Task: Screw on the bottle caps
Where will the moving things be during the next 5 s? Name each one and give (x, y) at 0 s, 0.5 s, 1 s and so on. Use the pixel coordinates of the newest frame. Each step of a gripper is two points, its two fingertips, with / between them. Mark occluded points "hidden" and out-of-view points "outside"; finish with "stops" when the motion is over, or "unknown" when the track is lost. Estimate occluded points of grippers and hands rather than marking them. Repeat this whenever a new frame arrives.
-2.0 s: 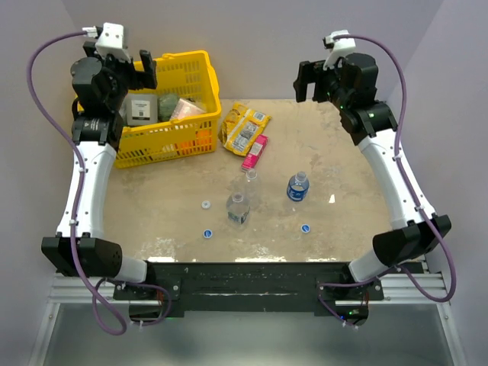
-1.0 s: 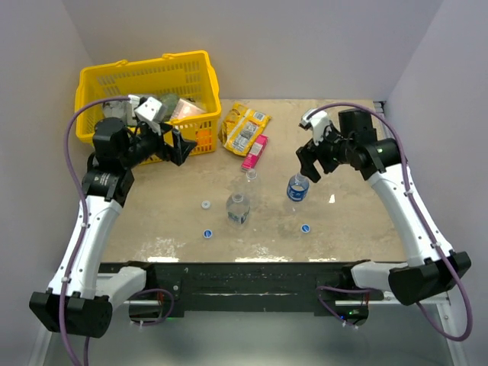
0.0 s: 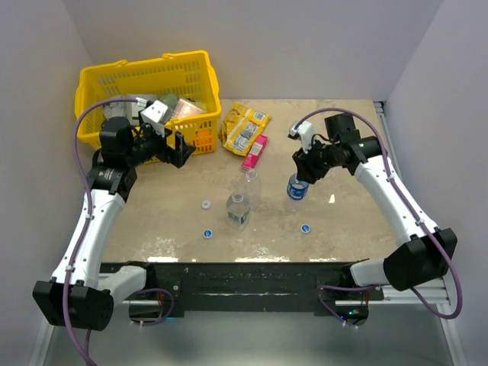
water bottle with blue label: (296, 194) (291, 155) (278, 140) (267, 146) (257, 152) (253, 153) (240, 151) (199, 152) (172, 158) (169, 156) (168, 155)
robot's left gripper: (172, 132)/(195, 146) (214, 135)/(229, 156) (258, 135)/(268, 162) (262, 136)/(270, 165) (258, 142)/(266, 171) (258, 144)/(265, 172) (256, 157)/(258, 164) (206, 151)/(211, 157) (175, 169)/(182, 171) stops
robot's right gripper: (298, 178)/(305, 169) (299, 148)/(302, 143) (298, 127)/(301, 120) (276, 135)/(277, 127) (268, 134)/(270, 127) (264, 135)/(265, 127) (259, 140)/(266, 113) (280, 167)/(286, 142) (309, 223)/(303, 207) (310, 227)/(302, 214) (309, 234)/(301, 223)

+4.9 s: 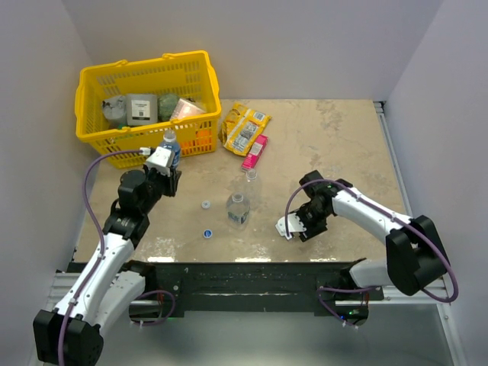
water bottle with blue label: (169, 156) (168, 155) (168, 155) (193, 192) (196, 211) (196, 213) (195, 213) (193, 211) (192, 207) (195, 202) (196, 201)
robot's left gripper: (173, 169)/(180, 171) (173, 168)/(179, 170) (174, 168)/(180, 171) (200, 196)/(203, 202) (205, 208)/(207, 215) (205, 209)/(207, 216) (204, 210)/(206, 217) (203, 206)/(206, 213) (200, 201)/(204, 207) (201, 197)/(205, 203) (203, 198)/(207, 203)
robot's right gripper: (309, 234)/(301, 222) (307, 234)/(301, 225) (306, 234)/(302, 227) (258, 174)/(255, 165) (219, 204)/(213, 196) (212, 207)/(206, 198) (212, 207)/(207, 198) (209, 205)/(204, 196) (202, 196)/(201, 187) (203, 190)/(205, 182) (202, 191)/(206, 178)

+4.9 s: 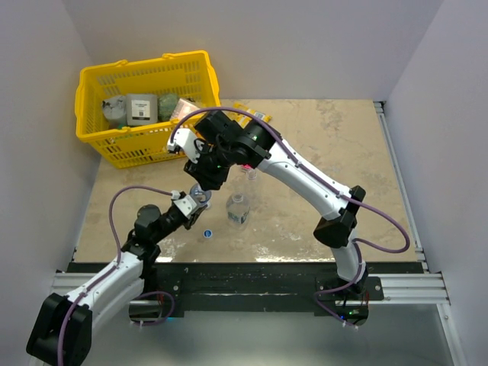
water bottle with blue label: (196, 201) (197, 200) (201, 207) (202, 209) (201, 206) (196, 197) (192, 185) (199, 192) (203, 198) (203, 200) (197, 196)
blue and white bottle cap: hidden hidden hidden hidden hidden (201, 180) (198, 171) (210, 182) (216, 191) hidden hidden
robot's left gripper: (202, 199)/(206, 204) (205, 196)/(209, 201) (213, 205)/(215, 211) (213, 207)/(215, 213) (213, 206)/(215, 213) (199, 197)/(204, 202) (191, 187)/(197, 191) (203, 193)/(206, 199) (208, 197)/(210, 204) (209, 199)/(211, 206) (199, 193)/(203, 199)
robot's right gripper: (203, 189)/(205, 180) (205, 199)/(209, 174) (231, 197)/(219, 175) (228, 208)/(215, 196) (223, 206)/(215, 199) (204, 189)/(202, 180) (194, 182)/(202, 164) (230, 183)/(222, 153) (229, 200)/(215, 185) (224, 203)/(214, 194) (210, 187)/(205, 179)

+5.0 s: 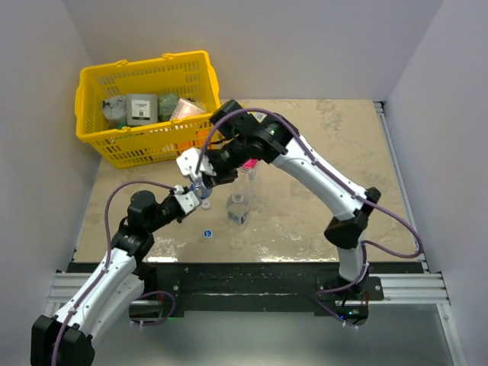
water bottle with blue label: (196, 195) (194, 189) (206, 197) (206, 199) (203, 192) (194, 180) (194, 184) (200, 188) (203, 191) (196, 178) (191, 173)
blue and white bottle cap: hidden (207, 176) (222, 187) (221, 191) (217, 184) (209, 169) (213, 176) (218, 181) hidden (205, 160) (208, 163)
robot's left gripper: (198, 192)/(201, 198) (187, 190)/(192, 195) (205, 195)/(208, 202) (208, 197)/(210, 204) (207, 193)/(209, 200) (183, 185)/(187, 190) (175, 177)/(179, 182) (194, 188)/(197, 195) (202, 193)/(205, 200) (199, 184)/(202, 191) (175, 169)/(179, 174)
robot's right gripper: (208, 185)/(204, 177) (200, 177)/(205, 169) (236, 195)/(228, 173) (229, 198)/(218, 182) (224, 192)/(220, 184) (210, 176)/(213, 173) (212, 170)/(219, 164) (240, 193)/(233, 172) (226, 194)/(217, 176) (219, 183)/(215, 173) (209, 170)/(212, 167)

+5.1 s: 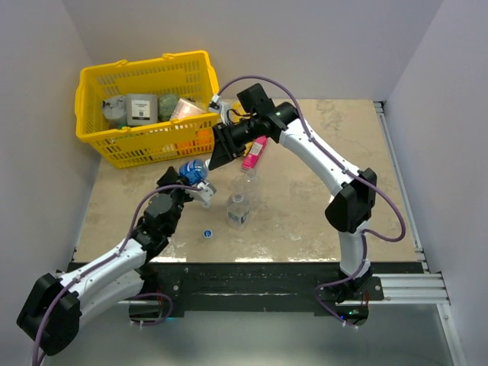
water bottle with blue label: (190, 173) (199, 180) (203, 184) (202, 180) (198, 169) (202, 172) (203, 164) (209, 158) (211, 158) (221, 151) (244, 136)
clear bottle with green-white label: (238, 211) (238, 211) (238, 211) (238, 211) (252, 234) (293, 298) (305, 302) stops
blue and white bottle cap: (209, 164) (221, 174) (223, 178) (218, 173) (216, 158) (228, 166) (219, 151) (223, 143) hidden hidden hidden
robot's left gripper: (173, 167)/(178, 172) (187, 176)/(190, 183) (200, 182)/(203, 189) (201, 181)/(204, 188) (192, 172)/(196, 177) (183, 160)/(187, 165) (191, 167)/(197, 172) (202, 160)/(207, 166) (205, 163)/(211, 170) (201, 156)/(216, 173) (197, 157)/(215, 180)
robot's right gripper: (210, 168)/(213, 165) (242, 164)/(240, 143) (227, 189)/(217, 170) (223, 180)/(221, 177) (209, 161)/(212, 158) (208, 147)/(209, 146) (227, 140)/(235, 124) (220, 150)/(230, 133) (211, 146)/(214, 140) (220, 137)/(225, 129) (238, 121)/(244, 113)

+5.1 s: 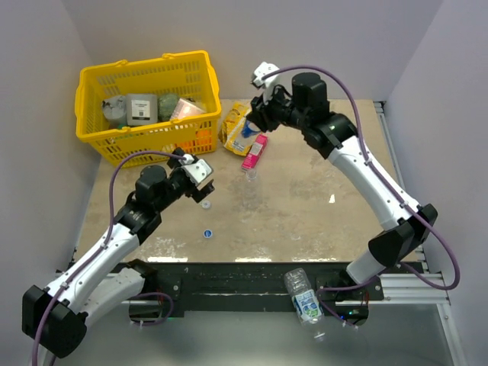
water bottle with blue label: (247, 133) (301, 150) (296, 165) (292, 162) (291, 160) (288, 156) (274, 146) (262, 144) stops
clear bottle with green-white label: (305, 302) (305, 302) (305, 302) (305, 302) (305, 302) (305, 302) (305, 302) (305, 302) (304, 303) (303, 306) (289, 277)
blue and white bottle cap: hidden hidden hidden hidden hidden (286, 132) (263, 126) (246, 127) stops
robot's left gripper: (193, 156)/(212, 178) (183, 154)/(206, 173) (181, 156)/(203, 173) (177, 157)/(199, 173) (181, 158)/(203, 176) (246, 133)/(248, 172) (293, 208)/(272, 235) (313, 259)/(284, 270) (322, 280)/(292, 289) (314, 285)/(289, 290) (296, 254)/(274, 265)
robot's right gripper: (249, 115)/(256, 108) (294, 134)/(301, 129) (289, 151)/(295, 146) (284, 149)/(293, 141) (282, 148)/(295, 136) (281, 116)/(302, 101) (296, 98)/(322, 83) (299, 96)/(326, 82) (303, 92)/(330, 80) (299, 91)/(325, 79) (296, 81)/(322, 70)

